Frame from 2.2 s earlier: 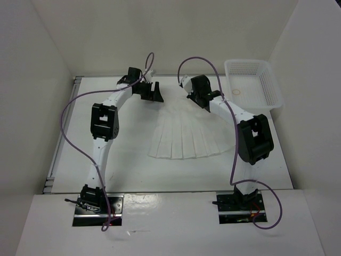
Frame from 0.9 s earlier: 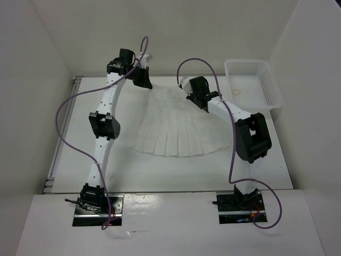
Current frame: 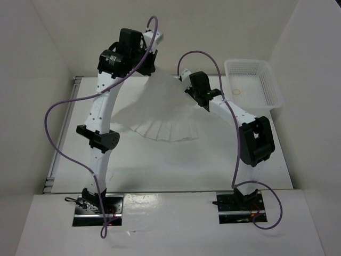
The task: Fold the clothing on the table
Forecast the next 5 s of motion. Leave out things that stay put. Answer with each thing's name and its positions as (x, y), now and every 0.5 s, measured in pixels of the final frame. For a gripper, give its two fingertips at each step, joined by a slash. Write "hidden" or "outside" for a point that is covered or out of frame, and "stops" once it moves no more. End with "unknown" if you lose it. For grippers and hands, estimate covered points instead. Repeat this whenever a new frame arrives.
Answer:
white pleated skirt: (159, 110) (168, 129) (172, 144) (172, 150) (169, 143) (165, 131) (164, 132) (165, 136) (164, 144) (164, 146) (164, 148)
robot's left gripper: (154, 69)/(154, 69) (150, 110)/(150, 110) (130, 119)/(130, 119) (129, 125)/(129, 125) (142, 108)/(142, 108) (140, 89)/(140, 89) (132, 86)/(132, 86) (128, 98)/(128, 98) (128, 125)/(128, 125) (128, 134)/(128, 134) (126, 120)/(126, 120)
robot's right gripper: (200, 93)/(200, 93) (202, 98)/(202, 98) (200, 111)/(200, 111) (206, 115)/(206, 115) (193, 105)/(193, 105) (191, 93)/(191, 93) (190, 89)/(190, 89) (190, 89)/(190, 89) (189, 123)/(189, 123) (190, 130)/(190, 130) (189, 109)/(189, 109)

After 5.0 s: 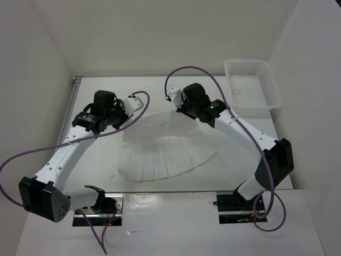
white pleated skirt: (164, 148) (167, 154) (166, 166) (166, 168) (166, 167) (166, 169) (165, 170) (164, 144) (165, 133) (166, 130) (167, 130)
robot's left gripper: (126, 119)/(126, 119) (127, 130)/(127, 130) (125, 159)/(126, 161) (107, 118)/(122, 134) (90, 117)/(110, 124) stops
robot's right gripper: (189, 108)/(189, 108) (190, 117)/(190, 117) (193, 153)/(193, 141) (184, 156)/(185, 139) (161, 160)/(166, 144) (154, 167)/(161, 152) (164, 174)/(172, 160) (166, 146)/(177, 134) (164, 132)/(174, 119) (170, 130)/(180, 114) (189, 143)/(199, 130)

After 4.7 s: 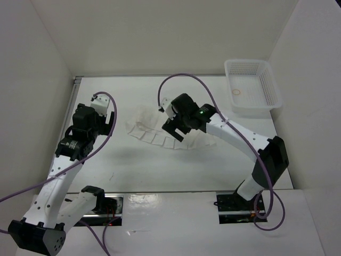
white pleated skirt: (167, 130) (167, 130) (167, 130) (168, 127) (169, 123) (169, 123) (169, 123) (169, 123) (164, 126) (158, 128) (155, 130)
robot's left gripper: (89, 117)/(109, 122) (89, 117)/(110, 122) (90, 117)/(110, 123) (91, 118)/(111, 123) (94, 119)/(114, 125) (116, 101)/(132, 105) (129, 113)/(141, 110) (133, 116)/(142, 113) (139, 121)/(139, 121) (124, 128)/(124, 128) (119, 131)/(119, 131)
robot's right gripper: (176, 135)/(186, 120) (191, 141)/(201, 128) (198, 146)/(207, 132) (211, 135)/(222, 123) (210, 119)/(221, 107) (201, 108)/(216, 96) (207, 116)/(223, 105) (206, 118)/(222, 107) (207, 119)/(223, 109) (205, 114)/(219, 105) (192, 115)/(202, 108)

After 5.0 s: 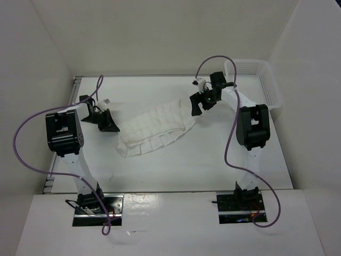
white pleated skirt: (155, 130) (155, 130) (155, 130) (155, 130) (154, 130) (154, 130) (149, 130) (142, 134) (139, 134) (139, 136) (139, 137)
robot's right gripper: (192, 115)/(202, 108) (192, 116)/(200, 111) (188, 118)/(195, 115) (180, 122)/(185, 119) (181, 123)/(184, 122) (181, 124)/(181, 124) (174, 108)/(174, 108) (145, 120)/(145, 120) (129, 135)/(129, 135) (114, 152)/(119, 137) (125, 135)/(132, 119)

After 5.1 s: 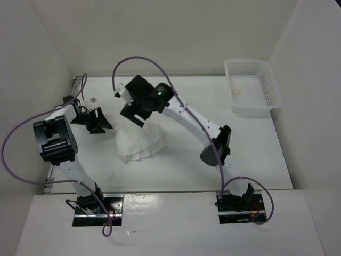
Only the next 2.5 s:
robot's left gripper: (106, 131)/(113, 127) (118, 112)/(123, 115) (140, 130)/(141, 129) (142, 131)/(144, 127) (97, 95)/(111, 102) (74, 123)/(94, 122)
robot's right gripper: (136, 124)/(145, 109) (168, 132)/(178, 116) (194, 120)/(207, 108) (194, 126)/(207, 114) (206, 123)/(222, 113) (242, 117)/(264, 118)

